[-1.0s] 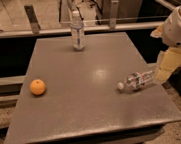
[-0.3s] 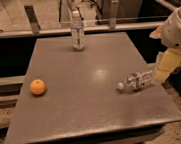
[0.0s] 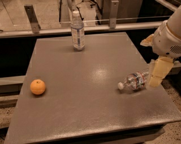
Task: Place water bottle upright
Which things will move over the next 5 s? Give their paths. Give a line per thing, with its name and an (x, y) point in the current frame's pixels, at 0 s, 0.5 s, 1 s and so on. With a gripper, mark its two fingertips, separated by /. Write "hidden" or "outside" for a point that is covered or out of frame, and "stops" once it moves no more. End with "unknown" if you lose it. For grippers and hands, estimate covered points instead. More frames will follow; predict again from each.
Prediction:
clear water bottle with red-edged label: (140, 79) (140, 79) (140, 79) (141, 80) (142, 82) (139, 77) (136, 71) (133, 65) (130, 58) (128, 54) (128, 53)
robot gripper: (141, 44)/(150, 88) (135, 51)/(150, 94) (130, 59)/(150, 100) (127, 66)/(143, 99) (127, 75)/(135, 93) (125, 71)/(131, 86) (122, 63)/(127, 78) (122, 55)/(126, 69) (124, 45)/(124, 59) (127, 40)/(126, 53) (131, 40)/(128, 52)

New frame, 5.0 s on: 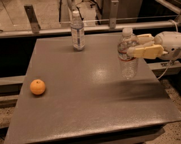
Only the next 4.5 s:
clear water bottle with red-edged label: (128, 53) (128, 57) (128, 61) (128, 64) (128, 65) (130, 65) (131, 65) (128, 65) (128, 65) (130, 65)
robot gripper: (131, 40)/(128, 52) (131, 45)/(128, 56) (131, 49)/(129, 60) (131, 51)/(129, 63) (130, 51)/(131, 67) (128, 49)/(134, 72) (126, 48)/(137, 76) (138, 43)/(153, 78) (153, 36)/(171, 72) (163, 36)/(180, 72)

